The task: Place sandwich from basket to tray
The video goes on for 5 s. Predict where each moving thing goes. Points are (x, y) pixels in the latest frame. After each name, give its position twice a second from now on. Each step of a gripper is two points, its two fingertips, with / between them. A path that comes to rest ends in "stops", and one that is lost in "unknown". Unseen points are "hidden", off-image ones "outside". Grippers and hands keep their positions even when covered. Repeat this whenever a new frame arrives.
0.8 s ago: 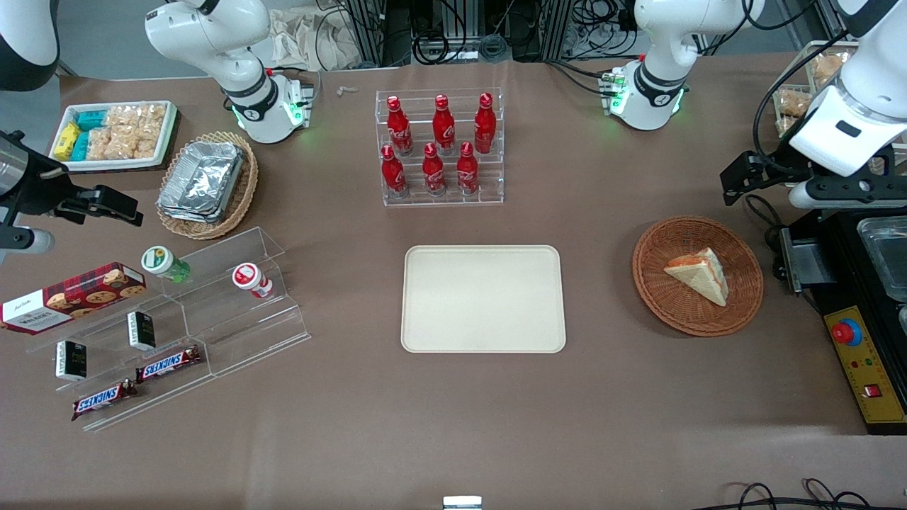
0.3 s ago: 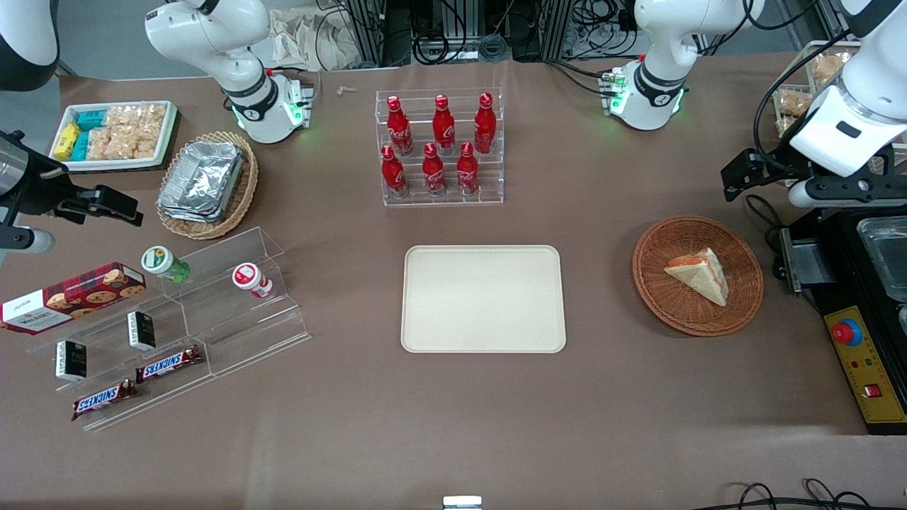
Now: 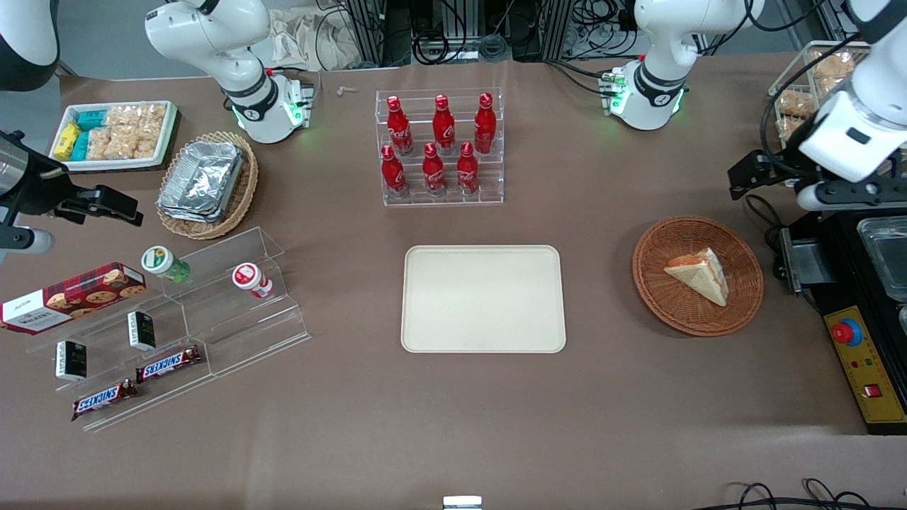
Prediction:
triangular sandwich: (700, 275) (700, 275) (700, 275) (700, 275) (700, 275) (700, 275) (700, 275) (707, 271) (693, 261) (657, 249) (586, 262)
gripper: (732, 196)/(789, 194) (763, 196)/(813, 182) (753, 238)/(788, 209) (723, 255)/(746, 223) (705, 266)/(724, 233) (702, 273)/(719, 240) (694, 283)/(710, 252) (699, 278)/(705, 265) (720, 239)/(728, 231) (670, 234)/(680, 231) (577, 246)/(587, 245)

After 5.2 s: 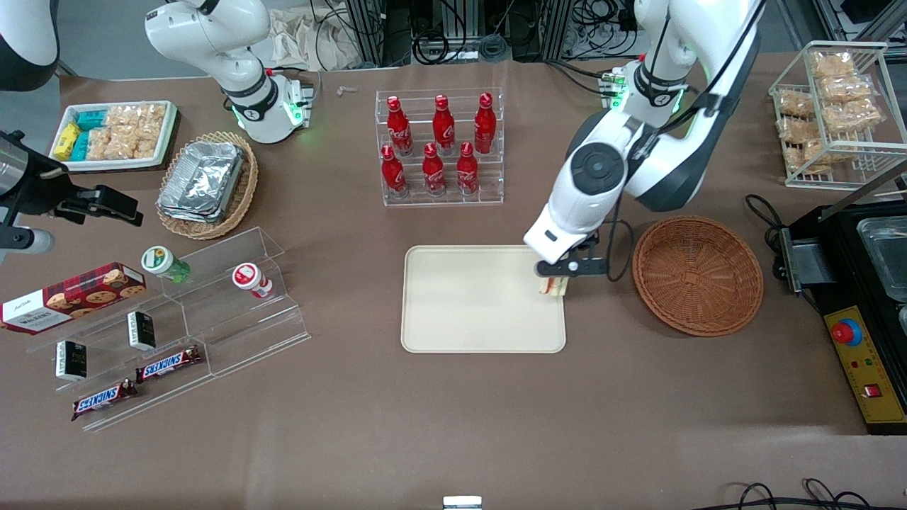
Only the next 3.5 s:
triangular sandwich: (553, 272) (538, 291) (535, 295) stops
gripper: (550, 253)/(559, 253) (539, 275)/(547, 276) (538, 280)/(547, 280) (533, 285)/(551, 285) (526, 289)/(565, 289) (536, 282)/(579, 281) (557, 287)/(603, 282) (604, 258)/(654, 251)

